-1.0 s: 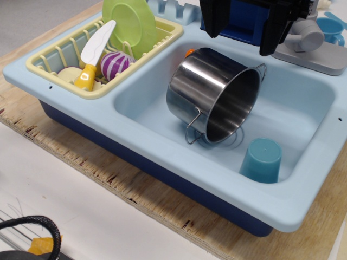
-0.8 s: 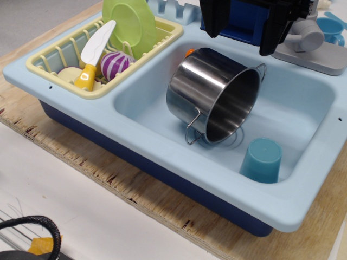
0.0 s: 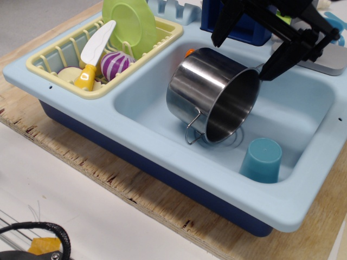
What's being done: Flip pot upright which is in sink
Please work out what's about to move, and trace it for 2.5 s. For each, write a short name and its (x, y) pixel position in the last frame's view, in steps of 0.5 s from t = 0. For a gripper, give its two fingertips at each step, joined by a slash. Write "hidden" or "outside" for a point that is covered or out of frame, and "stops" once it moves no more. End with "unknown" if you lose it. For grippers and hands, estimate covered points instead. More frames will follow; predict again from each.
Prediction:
stainless steel pot: (214, 95) (213, 95) (211, 94) (207, 89) (220, 96) (212, 95)
black robot gripper: (216, 46)/(263, 79) (208, 53)/(248, 87) (198, 60)/(233, 90) (183, 54)/(215, 73) (192, 61)/(205, 65) (185, 53)/(209, 63)

